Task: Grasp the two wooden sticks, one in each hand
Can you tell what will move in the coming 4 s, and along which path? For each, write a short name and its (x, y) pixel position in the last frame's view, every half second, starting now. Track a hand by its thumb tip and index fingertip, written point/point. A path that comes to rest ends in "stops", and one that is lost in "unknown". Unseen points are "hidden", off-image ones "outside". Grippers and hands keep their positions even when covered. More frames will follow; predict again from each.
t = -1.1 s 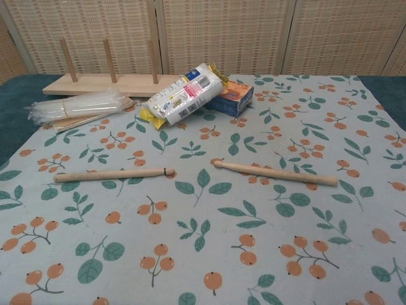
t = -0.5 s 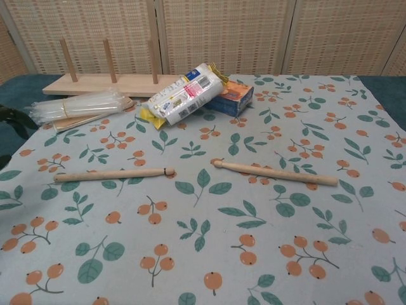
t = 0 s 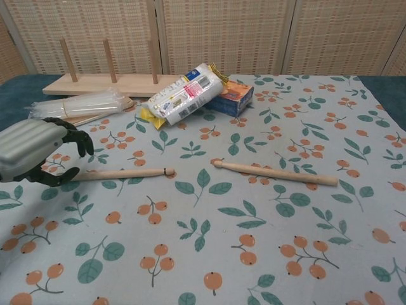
wooden drumstick with black ring: (114, 175) (114, 175) (110, 176) (112, 157) (87, 143) (82, 143) (84, 146) (81, 145) (79, 137)
left robot hand: (77, 170)/(82, 156) (81, 181)/(84, 168) (82, 182)/(76, 174) (82, 168)/(77, 159) (56, 156)/(51, 147) (51, 156)/(46, 147) (53, 159)/(48, 150) (50, 159)/(45, 150) (49, 153)/(44, 145)
right robot hand: outside outside outside outside (338, 182)/(324, 155) (314, 185)/(308, 166) (308, 190)/(308, 176) (308, 190)/(315, 181) (308, 182)/(315, 173)

